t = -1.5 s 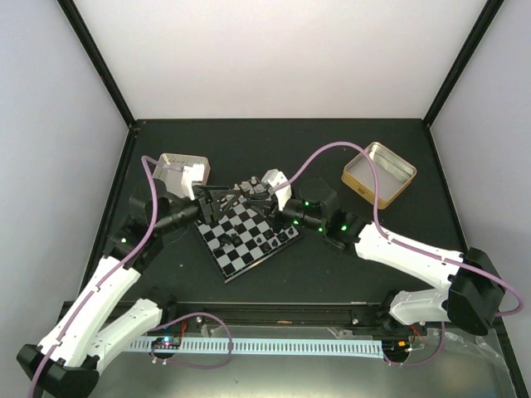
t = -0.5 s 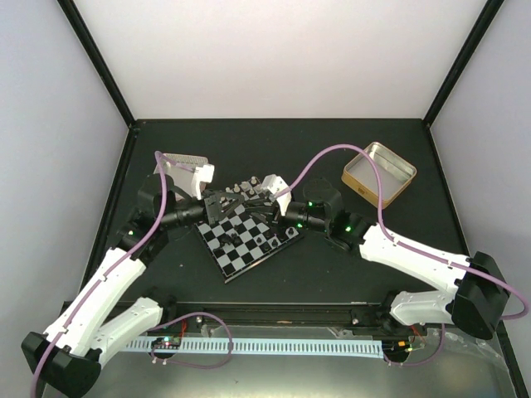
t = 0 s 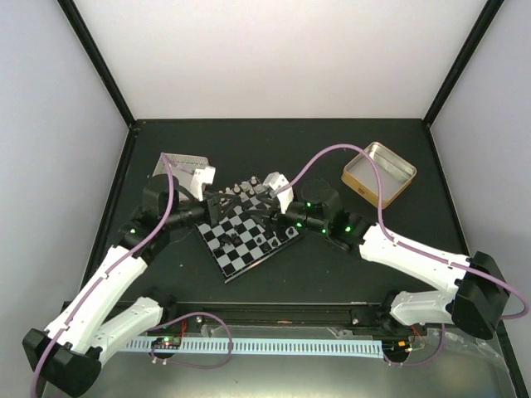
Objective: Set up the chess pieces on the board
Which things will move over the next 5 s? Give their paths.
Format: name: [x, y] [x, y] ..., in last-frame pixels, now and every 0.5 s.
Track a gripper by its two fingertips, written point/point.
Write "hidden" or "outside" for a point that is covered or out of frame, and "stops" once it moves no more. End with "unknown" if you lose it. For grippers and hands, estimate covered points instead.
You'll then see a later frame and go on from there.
black chess piece: [240, 199] hidden hidden hidden hidden hidden hidden hidden [256, 250] stops
left gripper: [241, 197]/[239, 201] [245, 221]/[243, 228] [250, 245]/[246, 255] [258, 248]/[254, 256] [259, 248]/[255, 255] [260, 248]/[256, 255] [260, 247]/[255, 255] [259, 247]/[253, 256] [246, 232]/[242, 245] [220, 220]/[219, 234] [201, 214]/[203, 228]
right gripper: [256, 197]/[248, 212] [273, 191]/[269, 210] [289, 186]/[289, 207] [292, 186]/[292, 208] [294, 187]/[293, 209] [294, 187]/[293, 209] [294, 187]/[293, 209] [293, 187]/[292, 209] [276, 194]/[277, 212] [257, 213]/[262, 223] [242, 228]/[249, 232]

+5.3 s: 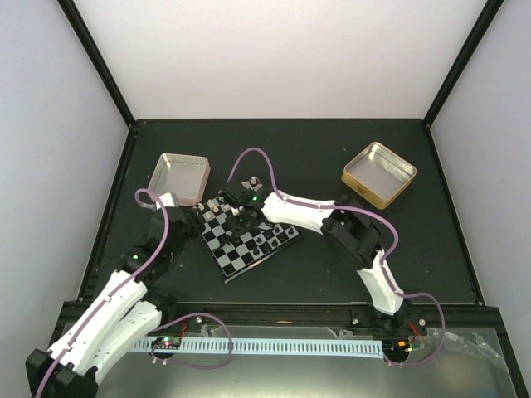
black chess piece: [236, 240] [236, 240] [236, 240] [236, 240] [236, 240] [236, 240] [236, 240] [236, 240] [236, 240] hidden [238, 227]
left gripper: [200, 213]/[202, 227] [197, 214]/[201, 228] [198, 215]/[201, 229] [199, 215]/[202, 229] [199, 216]/[202, 230] [199, 216]/[202, 230] [197, 216]/[201, 230] [197, 216]/[201, 230] [202, 216]/[204, 229] [219, 217]/[218, 229] [236, 220]/[235, 229]
right gripper: [233, 230]/[241, 235] [236, 229]/[244, 234] [240, 233]/[247, 238] [241, 239]/[248, 244] [241, 242]/[248, 247] [238, 241]/[245, 246] [232, 239]/[239, 244] [233, 239]/[239, 243] [235, 237]/[240, 241] [239, 232]/[241, 236] [239, 226]/[238, 230]

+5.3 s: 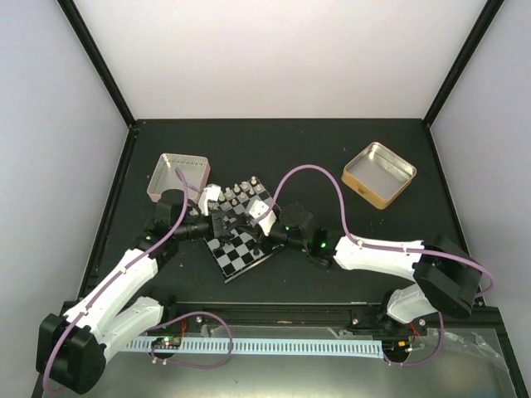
left gripper: [241, 220]/[240, 225] [238, 216]/[237, 221] [238, 231]/[236, 236] [238, 246]/[234, 252] [238, 259]/[233, 266] [246, 247]/[241, 256] [239, 252]/[234, 260] [245, 250]/[240, 258] [249, 250]/[244, 257] stops
right gripper: [240, 223]/[239, 228] [250, 221]/[245, 232] [258, 222]/[255, 236] [267, 223]/[266, 240] [275, 224]/[275, 243] stops

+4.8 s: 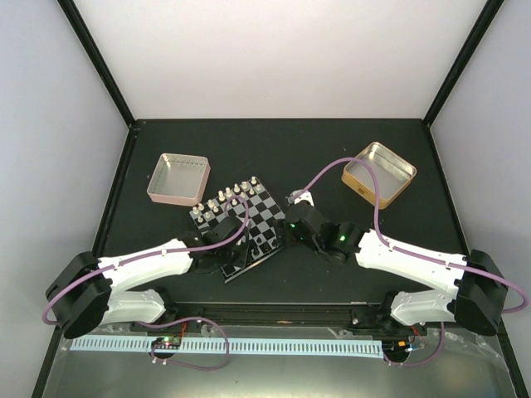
left gripper: [249, 253]/[245, 260] [249, 253]/[245, 260] [249, 253]/[245, 260] [251, 254]/[245, 260] [251, 252]/[245, 260] [239, 242]/[233, 253] [216, 234]/[215, 247] [203, 233]/[205, 247] [204, 233]/[205, 247] [206, 231]/[208, 245] [217, 227]/[215, 241]
right gripper: [276, 223]/[276, 242] [275, 223]/[275, 242] [275, 223]/[275, 242] [275, 223]/[275, 242] [276, 223]/[276, 242] [265, 226]/[268, 243] [244, 235]/[249, 246] [229, 240]/[236, 247] [227, 238]/[232, 243] [228, 236]/[232, 240] [232, 232]/[234, 236]

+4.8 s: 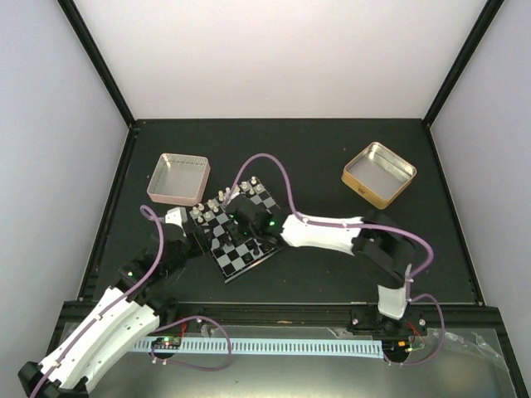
black chess pawn: [231, 236] [236, 231] [234, 229] [232, 228] [230, 233] hidden hidden hidden hidden [241, 247] [241, 247]
left gripper: [208, 230]/[209, 244] [229, 224]/[225, 236] [235, 226]/[231, 232] [233, 226]/[230, 231] [231, 231]/[229, 237] [238, 242]/[235, 249] [244, 245]/[240, 250] [244, 245]/[240, 250] [244, 244]/[239, 250] [239, 237]/[235, 247] [207, 223]/[208, 237]
right gripper: [229, 235]/[233, 239] [236, 228]/[236, 233] [235, 226]/[235, 232] [243, 222]/[237, 236] [268, 212]/[255, 227] [279, 214]/[267, 223] [280, 215]/[269, 224] [279, 215]/[269, 225] [278, 216]/[268, 226] [270, 221]/[262, 231] [235, 234]/[240, 244]

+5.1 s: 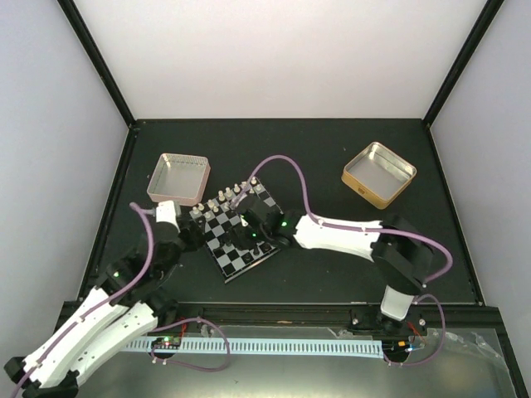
left gripper: [202, 221]/[203, 235] [184, 217]/[186, 235] [185, 218]/[187, 235] [185, 218]/[187, 235] [183, 216]/[186, 235] stops
right gripper: [230, 236]/[236, 245] [222, 237]/[230, 245] [219, 237]/[227, 245] [224, 242]/[229, 248] [228, 255]/[234, 260] [228, 262]/[234, 267] [227, 262]/[233, 267] [226, 261]/[233, 267] [222, 253]/[230, 259] stops

